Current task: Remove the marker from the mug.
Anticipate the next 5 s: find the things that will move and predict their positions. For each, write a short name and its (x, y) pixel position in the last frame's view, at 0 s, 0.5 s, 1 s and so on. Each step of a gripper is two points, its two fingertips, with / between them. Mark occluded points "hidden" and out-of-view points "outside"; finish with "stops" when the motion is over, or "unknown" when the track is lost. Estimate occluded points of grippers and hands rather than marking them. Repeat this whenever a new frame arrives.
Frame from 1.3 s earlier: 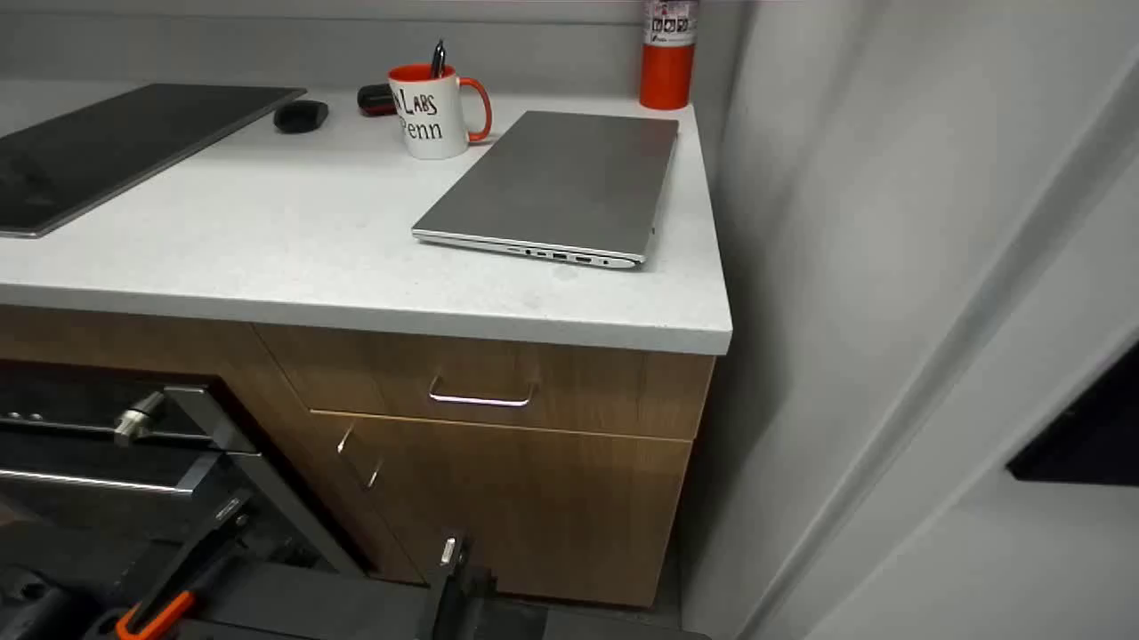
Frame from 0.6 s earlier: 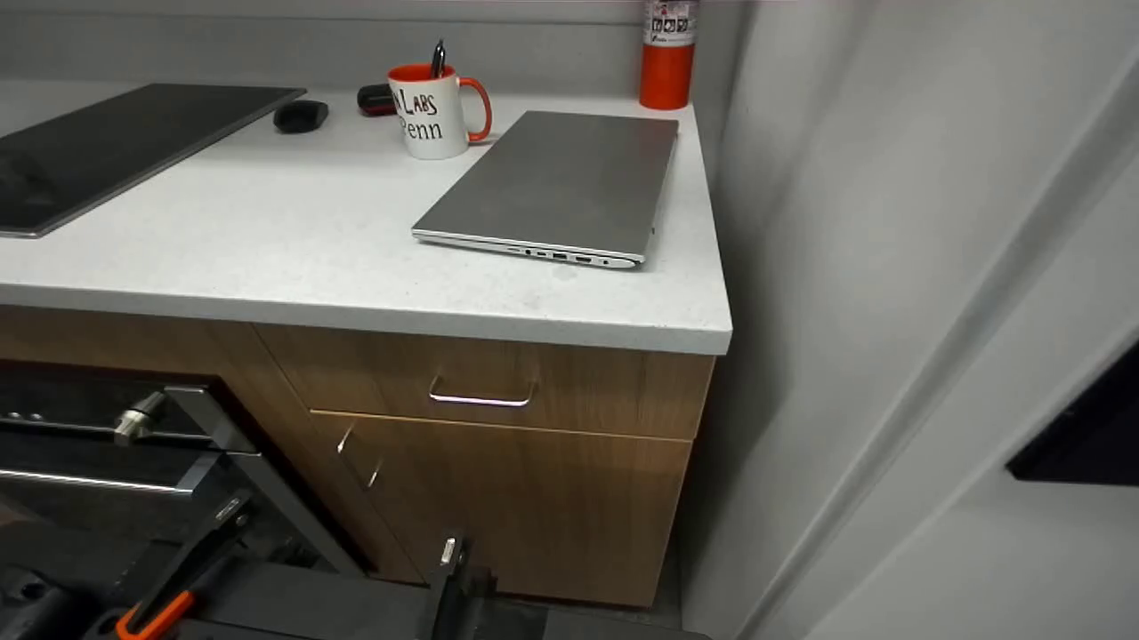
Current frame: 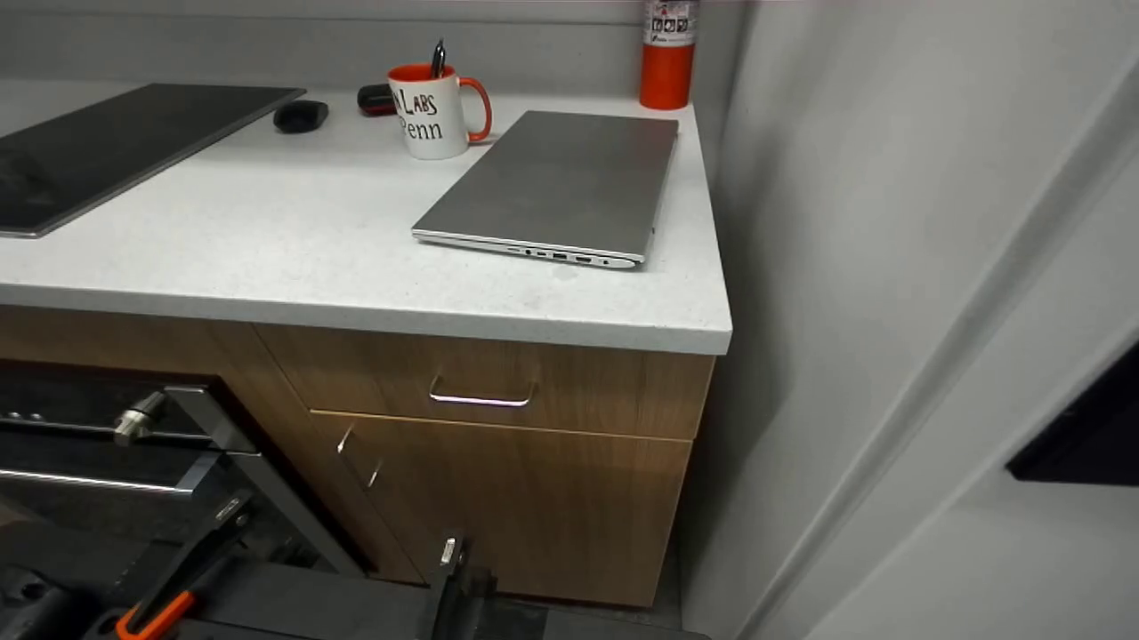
black pen: (432, 91) (432, 91) (432, 91) (432, 91) (432, 91) (432, 91) (432, 91) (432, 91) (432, 91) (434, 72) (437, 65)
gripper: outside outside outside (448, 37)/(368, 13) (450, 33)/(370, 10) (465, 51)/(394, 34) (475, 56)/(409, 42) (451, 50)/(406, 40) (444, 51)/(432, 49) (450, 34)/(439, 32) outside

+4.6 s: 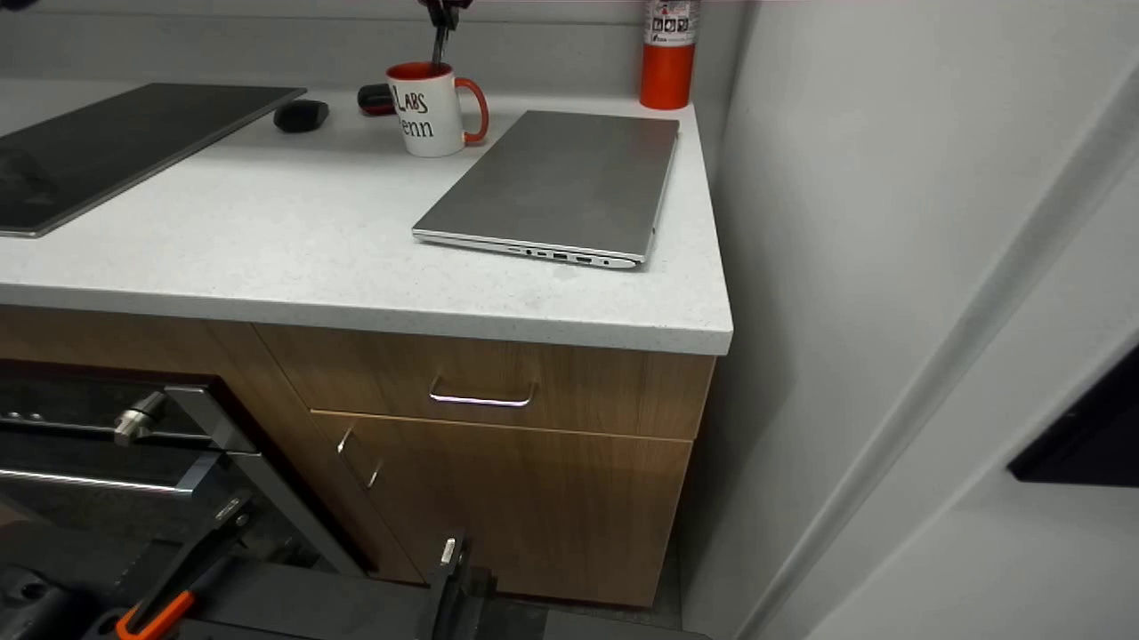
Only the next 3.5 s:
black pen: (434, 68) (438, 64) (436, 107) (392, 166) (359, 175) (364, 184) (376, 192) (376, 192)
gripper: (450, 19)/(439, 16) outside (467, 62)/(453, 61) (414, 131)/(399, 129) (368, 131)/(353, 130) (385, 150)/(372, 148) (413, 141)/(365, 135) (430, 124)/(355, 115)

